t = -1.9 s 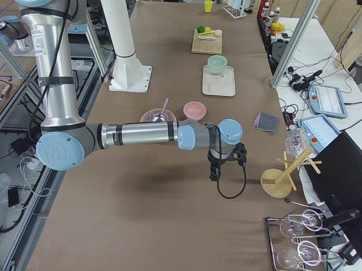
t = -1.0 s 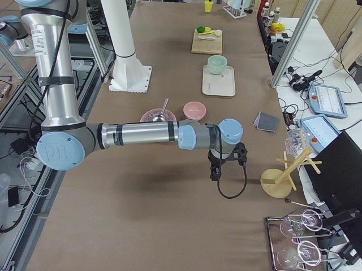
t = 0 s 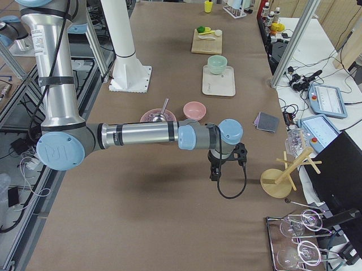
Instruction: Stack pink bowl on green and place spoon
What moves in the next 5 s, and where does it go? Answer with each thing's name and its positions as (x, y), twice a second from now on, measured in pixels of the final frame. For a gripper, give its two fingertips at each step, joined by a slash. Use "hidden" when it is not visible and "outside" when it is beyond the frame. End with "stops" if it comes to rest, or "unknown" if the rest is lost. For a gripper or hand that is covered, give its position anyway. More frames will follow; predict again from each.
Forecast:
robot's left gripper: outside/(207, 3) outside/(208, 3) outside/(208, 3) outside/(208, 3) outside/(209, 3) outside/(209, 2) outside/(211, 3) outside/(215, 3) (218, 2)/(217, 5) stops
robot's right gripper: (211, 158)/(212, 177) (211, 158)/(212, 177) (211, 158)/(212, 176) (211, 158)/(212, 176) (211, 157)/(213, 176) (213, 156)/(214, 175) (222, 142)/(225, 159) (226, 114)/(231, 128) (213, 104)/(219, 117) (203, 109)/(207, 121) (200, 116)/(202, 122)

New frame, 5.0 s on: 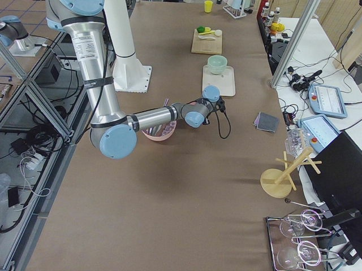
small pink bowl: hidden hidden hidden (212, 85) (213, 81) (215, 78) (215, 76) (215, 75) (214, 74) (214, 72) (214, 70)
robot's left gripper: (218, 3)/(217, 5) (220, 5)/(219, 8) (221, 17)/(220, 20) (217, 25)/(217, 30) (214, 30)/(214, 34) (211, 34)/(211, 39) (208, 37)/(208, 41) stops
robot's right gripper: (200, 115)/(203, 123) (201, 118)/(201, 118) (208, 111)/(208, 111) (216, 96)/(216, 97) (218, 91)/(218, 92) (219, 88)/(219, 89) (219, 87)/(219, 87) (220, 85)/(220, 85) (218, 84)/(218, 85) (217, 83)/(217, 84) (217, 81)/(217, 82)

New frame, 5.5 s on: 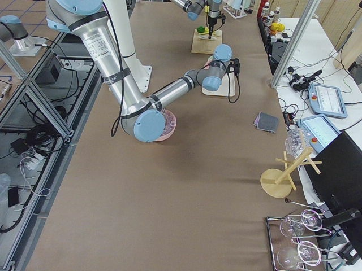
small pink bowl: (214, 68) (215, 64) (216, 61) stops
white spoon: (206, 38) (208, 32) (209, 29) stops
robot's left gripper: (208, 39)/(207, 40) (209, 36)/(209, 37) (210, 29)/(210, 30) stops
robot's right gripper: (217, 79)/(217, 80) (215, 74)/(215, 74) (214, 68)/(214, 69) (217, 64)/(217, 64) (217, 65)/(217, 65) (217, 63)/(217, 64) (218, 64)/(218, 64) stops

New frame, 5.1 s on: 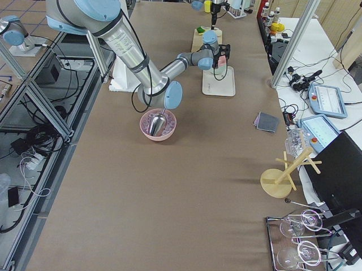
white spoon: (210, 28) (214, 31) (219, 33) (222, 39) (225, 48) (226, 54) (224, 56) (223, 59) stops
robot's left gripper: (210, 30)/(210, 30) (216, 30)/(216, 30) (220, 31)/(221, 31) (222, 45)/(222, 45) (226, 53)/(226, 53) (224, 53)/(225, 54) (223, 43)/(223, 45) (225, 24)/(224, 27) (221, 10)/(219, 14) (211, 9)/(211, 13) outside/(212, 5)
robot's right gripper: (218, 60)/(217, 68) (219, 57)/(219, 69) (220, 64)/(220, 76) (219, 73)/(219, 86) (219, 77)/(219, 91) (220, 77)/(220, 91) (227, 83)/(227, 97) (230, 120)/(231, 135) (218, 166)/(220, 183) (211, 177)/(212, 196) (209, 166)/(209, 185)

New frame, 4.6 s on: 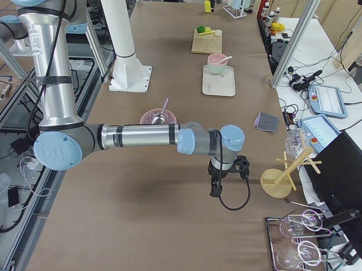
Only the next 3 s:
robot's left gripper: (211, 8)/(210, 13) outside/(213, 3) outside stops
robot's right gripper: (211, 175)/(212, 194) (209, 165)/(209, 184) stops

